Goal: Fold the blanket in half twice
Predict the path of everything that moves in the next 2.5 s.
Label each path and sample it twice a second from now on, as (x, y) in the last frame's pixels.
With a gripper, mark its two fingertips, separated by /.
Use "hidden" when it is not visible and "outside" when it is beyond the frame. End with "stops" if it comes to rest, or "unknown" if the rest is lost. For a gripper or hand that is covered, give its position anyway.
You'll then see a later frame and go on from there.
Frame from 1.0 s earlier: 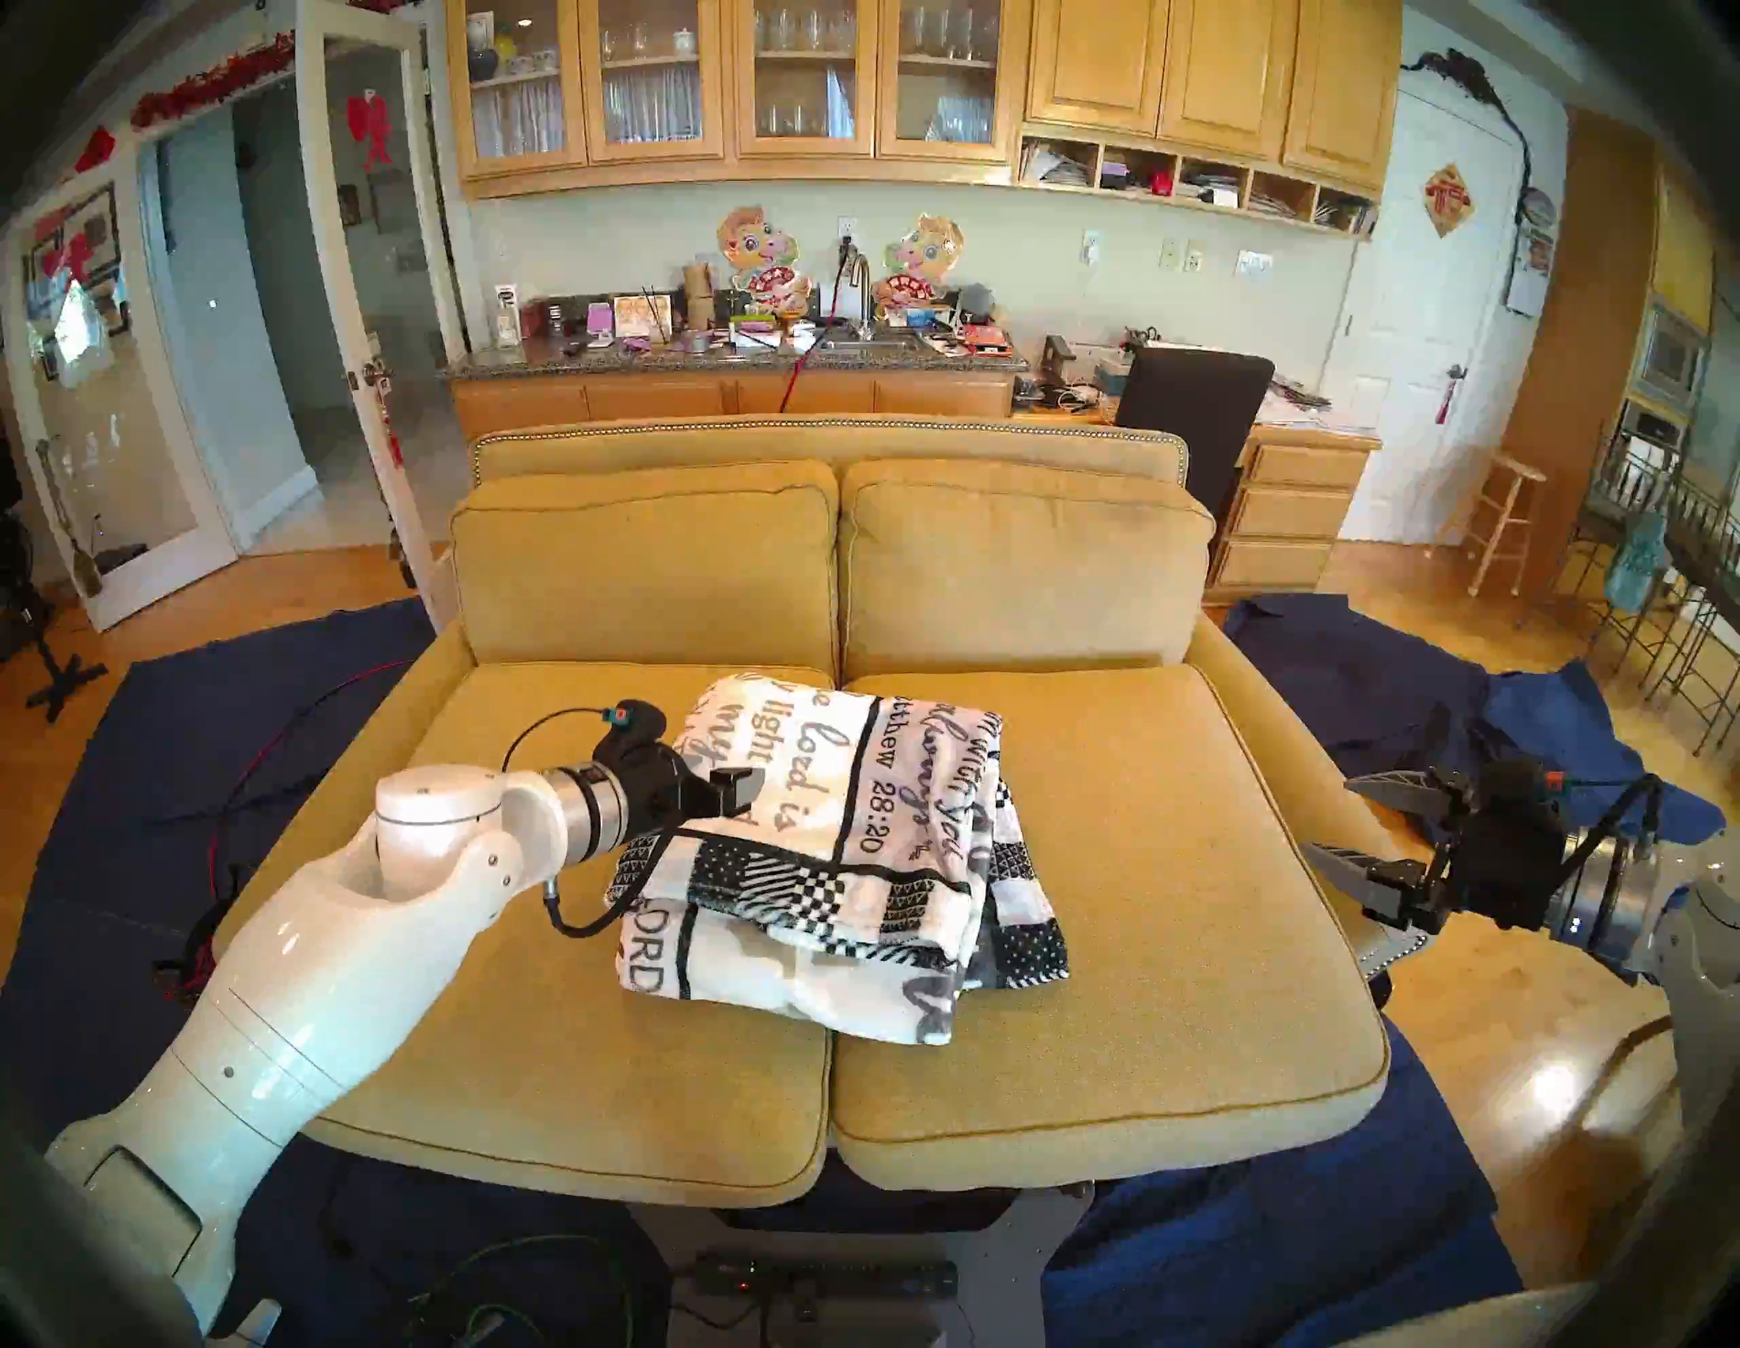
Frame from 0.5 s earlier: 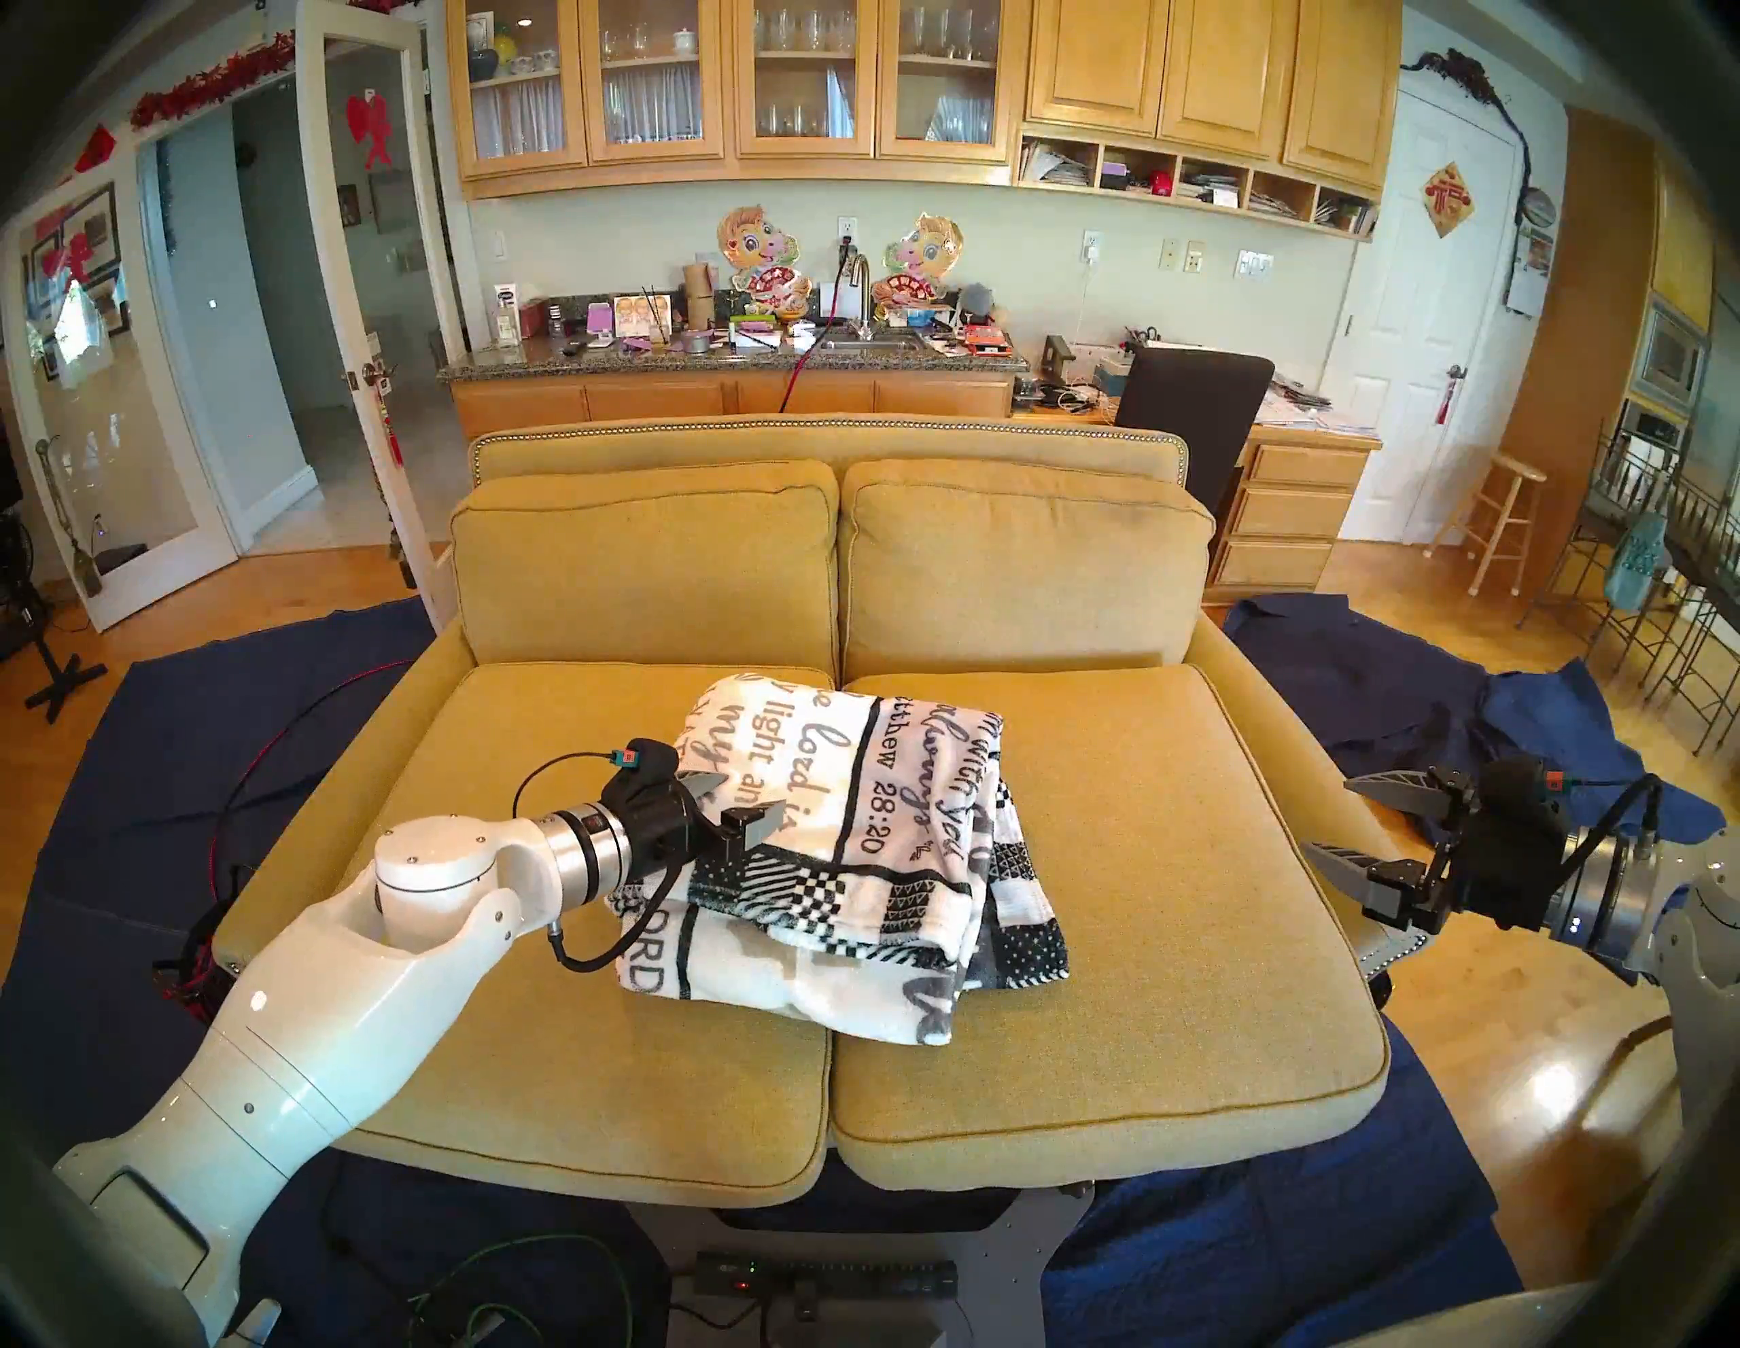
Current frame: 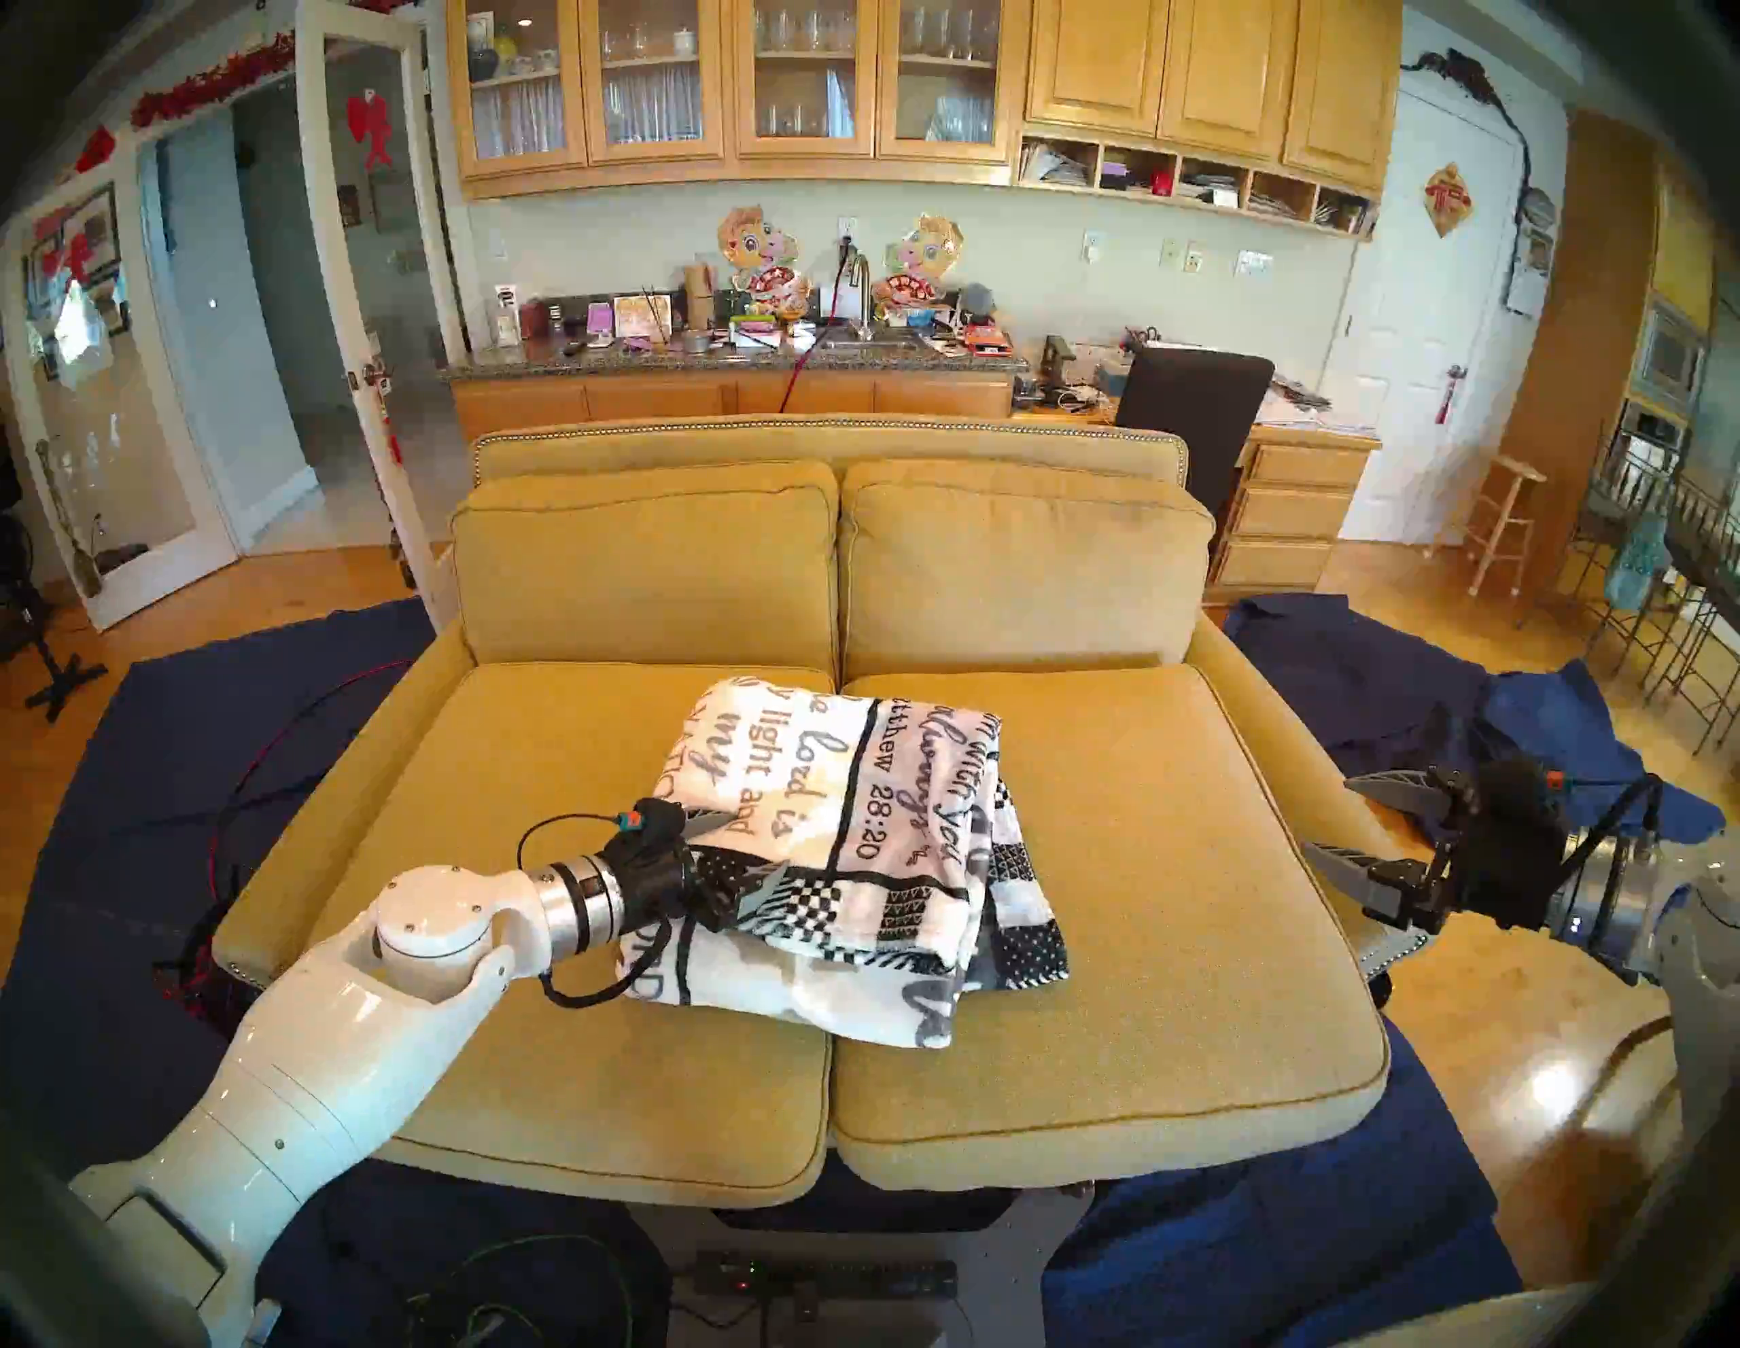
robot's left gripper: (708, 831)/(754, 880) (710, 826)/(754, 878) (681, 754)/(725, 798) (580, 724)/(619, 766) (435, 724)/(470, 770) (440, 732)/(473, 785)

